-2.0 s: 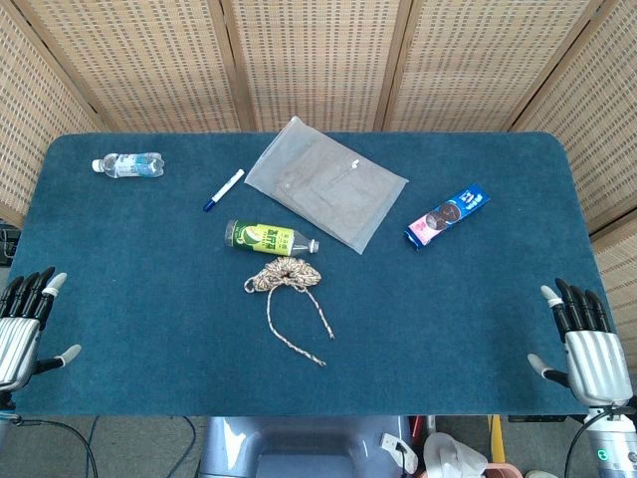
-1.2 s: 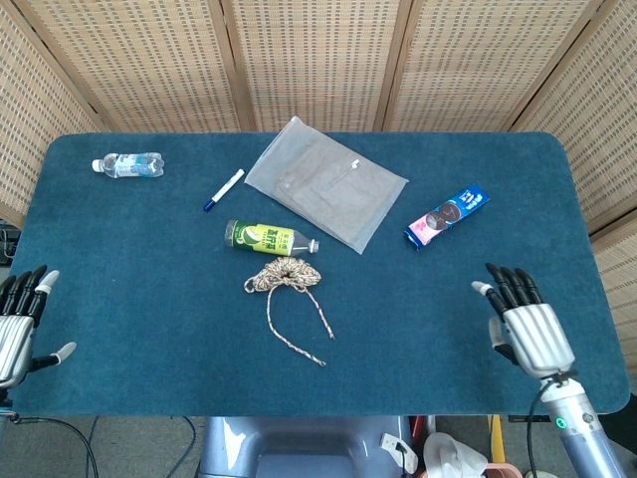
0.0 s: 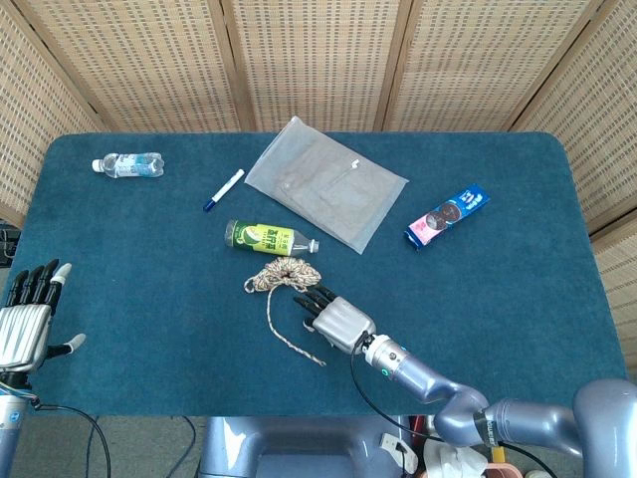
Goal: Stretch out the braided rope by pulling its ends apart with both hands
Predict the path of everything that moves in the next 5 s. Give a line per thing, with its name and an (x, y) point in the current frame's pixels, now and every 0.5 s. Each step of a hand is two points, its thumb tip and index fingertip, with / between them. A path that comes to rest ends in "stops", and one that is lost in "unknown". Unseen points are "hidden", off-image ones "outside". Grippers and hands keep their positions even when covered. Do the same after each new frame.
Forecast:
left robot hand: (85, 336)/(70, 264) (87, 337)/(73, 266) (87, 337)/(74, 266) (87, 337)/(74, 266) (88, 338)/(76, 267) (89, 338)/(76, 268) (90, 339)/(77, 268) (90, 339)/(78, 269) (91, 339)/(79, 268) (101, 339)/(95, 270) (151, 343)/(175, 283)
right robot hand: (320, 335)/(306, 325) (330, 336)/(322, 325) (328, 336)/(321, 328) (336, 328)/(330, 321) (353, 311)/(346, 301) (361, 296)/(354, 285) (361, 293)/(356, 280) (359, 299)/(354, 287) (361, 297)/(357, 290) stops

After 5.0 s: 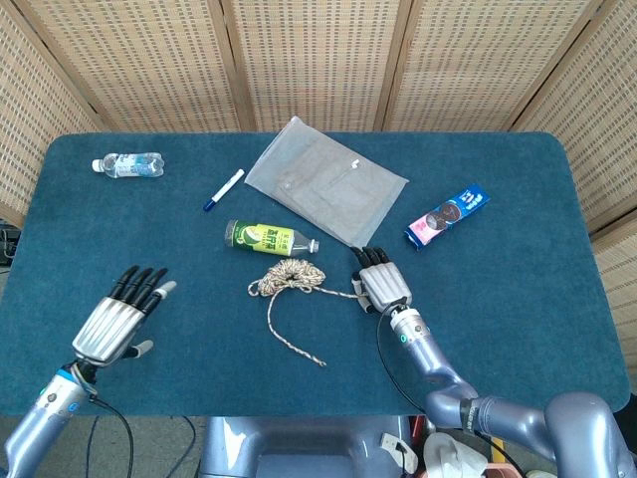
left robot hand: (151, 343)/(175, 283) (233, 358)/(265, 327) (262, 353)/(289, 330) (275, 351)/(295, 332) (286, 349)/(302, 336) (291, 348)/(302, 340) (290, 346)/(297, 340) (279, 338)/(284, 333) (246, 320)/(251, 315) (194, 300)/(198, 294) (156, 289)/(160, 282)
right robot hand: (359, 298)/(357, 291) (358, 297)/(355, 291) (357, 296)/(354, 290) (356, 296)/(354, 290) (355, 297)/(353, 291) (357, 296)/(355, 290) (358, 295)/(356, 289) (360, 294)/(357, 288) (366, 291)/(363, 285) (376, 287)/(374, 281) (393, 284)/(391, 278)

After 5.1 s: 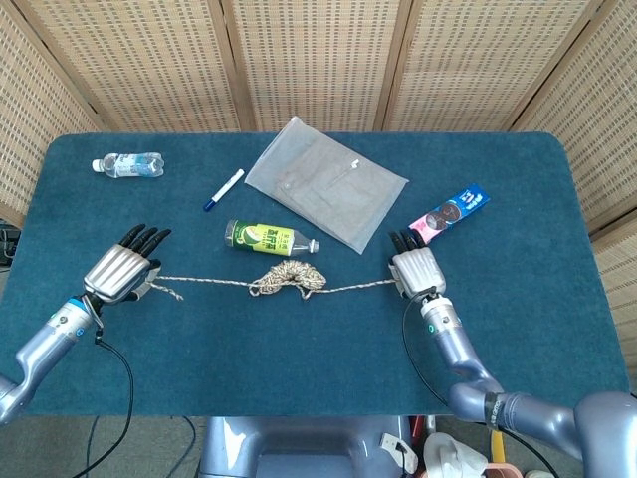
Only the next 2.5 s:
left robot hand: (148, 287)/(152, 280) (141, 286)/(145, 279) (139, 285)/(143, 278) (139, 288)/(146, 270) (119, 303)/(133, 239) (69, 321)/(55, 249)
right robot hand: (396, 283)/(394, 277) (402, 285)/(399, 279) (421, 279)/(418, 273) (423, 281)/(419, 265) (434, 291)/(425, 233) (480, 306)/(479, 239)

